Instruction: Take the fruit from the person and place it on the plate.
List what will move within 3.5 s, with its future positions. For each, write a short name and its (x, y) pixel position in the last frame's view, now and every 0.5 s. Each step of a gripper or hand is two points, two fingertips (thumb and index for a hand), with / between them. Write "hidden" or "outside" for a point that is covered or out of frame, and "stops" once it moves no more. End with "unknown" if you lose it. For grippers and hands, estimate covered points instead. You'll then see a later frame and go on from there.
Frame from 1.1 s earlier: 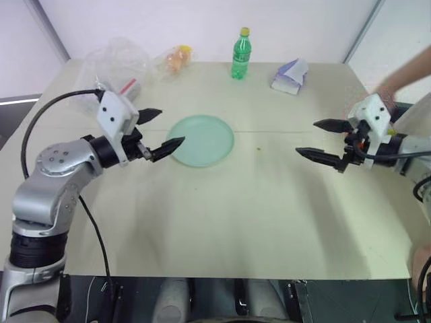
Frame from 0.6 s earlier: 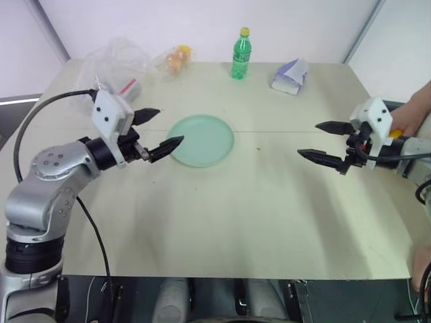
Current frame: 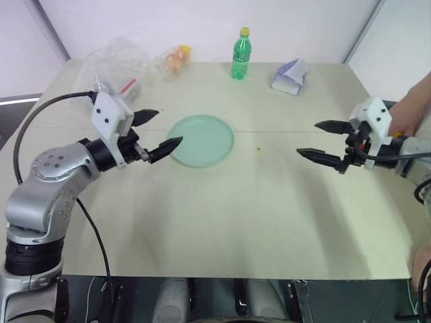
yellow banana: (388, 137) (316, 88) (244, 41) (245, 43) (246, 46) (232, 73) (209, 114) (202, 134)
light green plate: (200, 141) (200, 141) (200, 141) (198, 141) (197, 141) (196, 141) (194, 141) (192, 137)
left gripper: (159, 112)/(183, 137) (158, 109)/(182, 135) (157, 107)/(181, 132) (157, 106)/(182, 132) (158, 105)/(182, 131) (137, 109)/(166, 131) (104, 117)/(138, 130) (86, 120)/(122, 129)
right gripper: (315, 125)/(296, 149) (313, 122)/(295, 147) (307, 116)/(288, 140) (277, 92)/(260, 107) (248, 67)/(233, 75) (226, 87)/(216, 91) (205, 125)/(196, 130) (199, 145)/(191, 151)
human hand on the left: (407, 139)/(386, 137) (326, 76)/(309, 78) (247, 16)/(233, 21) (248, 22)/(233, 27) (249, 27)/(234, 32) (285, 63)/(262, 57) (345, 120)/(309, 96) (370, 143)/(327, 112)

